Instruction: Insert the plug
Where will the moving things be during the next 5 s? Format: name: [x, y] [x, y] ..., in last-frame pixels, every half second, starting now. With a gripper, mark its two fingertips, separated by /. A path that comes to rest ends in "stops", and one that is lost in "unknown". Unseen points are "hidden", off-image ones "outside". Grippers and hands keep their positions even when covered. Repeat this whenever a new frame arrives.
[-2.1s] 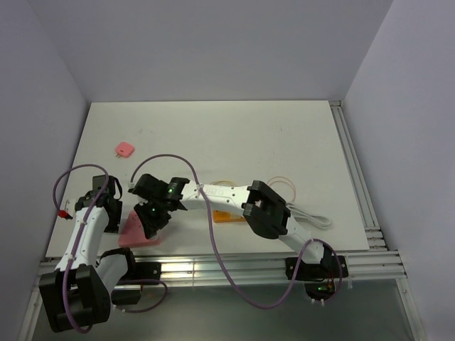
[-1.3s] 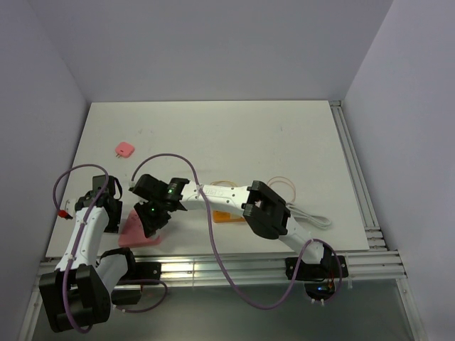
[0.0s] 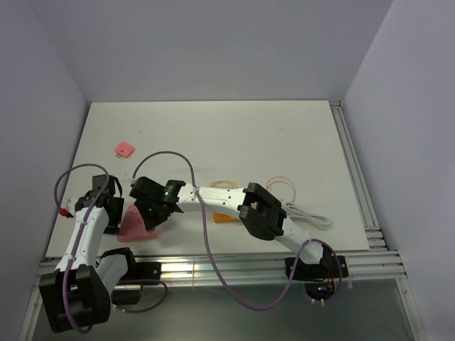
pink triangular power strip: [137, 225] [141, 224] [151, 219] [157, 212] [159, 208] [159, 207] [159, 207] [159, 207] stops
white plug adapter: [151, 224] [154, 223] [164, 218] [171, 211] [172, 207] stops
robot's left gripper: [115, 229]/[118, 211] [119, 226]/[121, 215] [134, 215]/[136, 207] [128, 206]/[133, 191] [136, 219]/[140, 210] [138, 213]/[141, 207] [139, 213]/[140, 208] [139, 212]/[140, 208] [138, 213]/[140, 208] [138, 213]/[140, 208] [143, 215]/[144, 210]
robot's right gripper: [149, 228]/[153, 226] [151, 227]/[154, 225] [162, 221]/[166, 219] [168, 214]/[171, 212] [170, 211]/[174, 209] [169, 212]/[172, 210] [168, 212]/[172, 210] [168, 212]/[172, 211] [166, 214]/[170, 213] [167, 213]/[170, 212] [165, 213]/[172, 210]

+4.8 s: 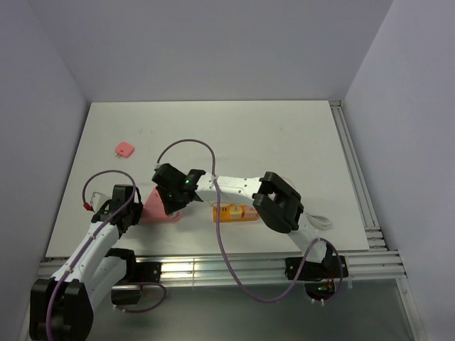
pink triangular power strip: [160, 207] [164, 211] stops
robot's left gripper: [138, 214]/[140, 209] [143, 216]/[145, 211] [147, 221]/[149, 216] [147, 221]/[149, 215] [147, 221]/[149, 215] [147, 221]/[149, 215] [147, 221]/[149, 215] [143, 222]/[146, 212] [138, 225]/[145, 205] [116, 175]/[134, 157] [104, 152]/[120, 137]
robot's right gripper: [166, 213]/[170, 212] [164, 213]/[173, 209] [169, 211]/[178, 206] [169, 208]/[178, 202] [172, 208]/[179, 203] [177, 213]/[180, 210] [177, 214]/[179, 211] [174, 214]/[177, 211] [169, 208]/[187, 194] [194, 175]/[215, 165] [209, 192]/[228, 181]

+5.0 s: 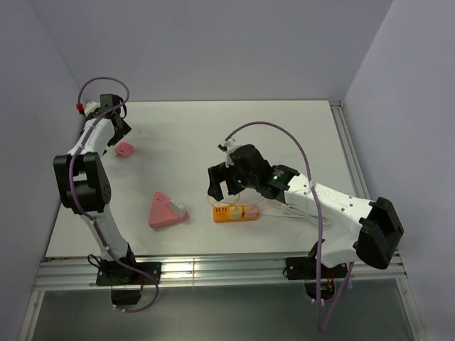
small pink plug: [124, 149] [124, 149] [125, 149] [126, 148] [150, 156] [174, 164] [182, 175] [182, 182] [182, 183] [181, 183] [187, 185]
robot's left gripper: [104, 152]/[120, 137] [111, 158]/[127, 144] [114, 155]/[129, 141] [118, 150]/[127, 142] [125, 150]/[134, 142] [166, 155]/[176, 149] [173, 172]/[181, 163] [173, 175]/[180, 166] [173, 175]/[181, 166] [165, 179]/[177, 167] [167, 181]/[174, 179]
robot's right gripper: [209, 192]/[228, 181] [216, 192]/[235, 182] [215, 192]/[234, 182] [215, 192]/[233, 183] [209, 190]/[226, 181] [191, 179]/[206, 172] [180, 173]/[194, 168] [178, 175]/[190, 171] [177, 179]/[187, 176] [176, 180]/[178, 179] [188, 187]/[189, 185]

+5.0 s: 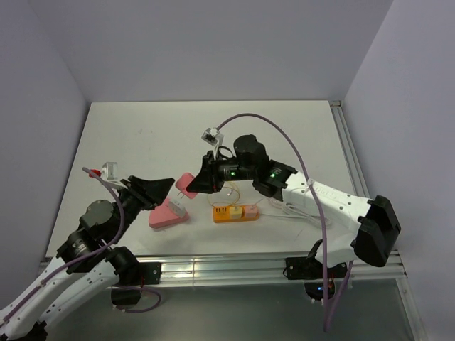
small pink plug: [187, 185] [192, 187] [194, 189] [197, 192] [198, 194] [198, 193] [185, 180] [169, 178] [160, 190] [162, 192] [167, 188]
robot's left gripper: [166, 180]/[173, 178] [184, 185]/[185, 185] [187, 187]/[188, 188] [192, 191]/[193, 191] [191, 191]/[192, 191] [190, 190]/[191, 191] [141, 193]/[153, 182] [133, 208]/[141, 199] [133, 215]/[139, 205] [139, 221]/[144, 212] [143, 206]/[144, 205]
robot's right gripper: [187, 187]/[189, 185] [191, 190]/[191, 188] [193, 195]/[192, 192] [190, 205]/[190, 201] [192, 201]/[192, 196] [192, 200]/[191, 198] [181, 183]/[183, 181] [160, 179]/[163, 177] [155, 195]/[158, 193] [159, 199]/[161, 197] [160, 195]/[163, 193]

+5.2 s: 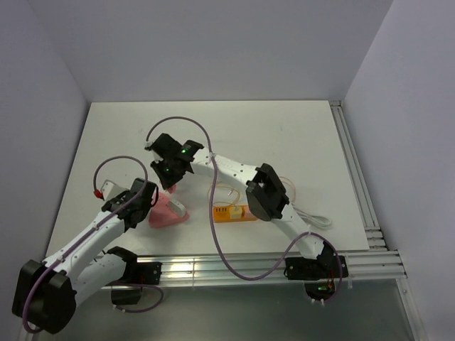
pink triangular power strip: [166, 212] [171, 211] [174, 214] [174, 214] [175, 214] [176, 215] [176, 215] [176, 215] [177, 216] [177, 217] [176, 219]
white plug adapter: [177, 208] [182, 210] [185, 213] stops
small pink plug: [170, 185] [171, 178] [174, 188] [174, 195] [174, 197] [174, 197] [174, 197] [174, 198] [173, 200] [172, 202] [171, 203]
robot's left gripper: [143, 205]/[143, 205] [158, 197]/[158, 197] [161, 197]/[161, 197] [159, 202]/[160, 201] [159, 205]/[160, 204] [153, 208]/[158, 202] [152, 205]/[155, 199] [152, 223]/[156, 217] [155, 223]/[159, 216] [157, 219]/[160, 213] [157, 217]/[160, 212]
robot's right gripper: [165, 188]/[168, 186] [164, 180]/[167, 178] [169, 191]/[172, 190] [171, 200]/[174, 199] [170, 198]/[173, 197] [170, 199]/[174, 197] [171, 199]/[175, 197] [171, 200]/[174, 198] [170, 202]/[174, 200] [169, 204]/[172, 202] [169, 206]/[172, 204]

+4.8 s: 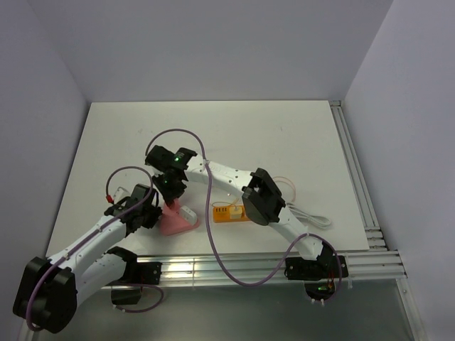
pink triangular power strip: [176, 219] [175, 220] [172, 220] [172, 219] [173, 216] [175, 212] [174, 209] [171, 208] [168, 209] stops
white plug adapter: [188, 215] [186, 217] [182, 217] [182, 217] [183, 214] [185, 208] [184, 204] [181, 202] [178, 204] [176, 207] [176, 207]
small pink plug: [171, 203] [171, 203] [169, 203] [169, 203] [169, 200] [169, 196] [167, 194] [164, 194] [161, 196] stops
robot's left gripper: [157, 218]/[160, 213] [149, 219]/[157, 204] [150, 230]/[157, 216] [153, 235]/[159, 224] [156, 230]/[160, 222] [158, 227]/[162, 219] [160, 225]/[163, 217] [161, 223]/[164, 216] [147, 224]/[150, 219] [148, 222]/[154, 212] [147, 216]/[153, 205]
robot's right gripper: [169, 206]/[172, 204] [168, 206]/[171, 203] [165, 206]/[168, 204] [165, 206]/[168, 204] [165, 203]/[168, 201] [166, 200]/[169, 198] [164, 198]/[166, 196] [161, 198]/[163, 196] [156, 202]/[158, 199] [154, 202]/[158, 198] [155, 193]/[172, 180]

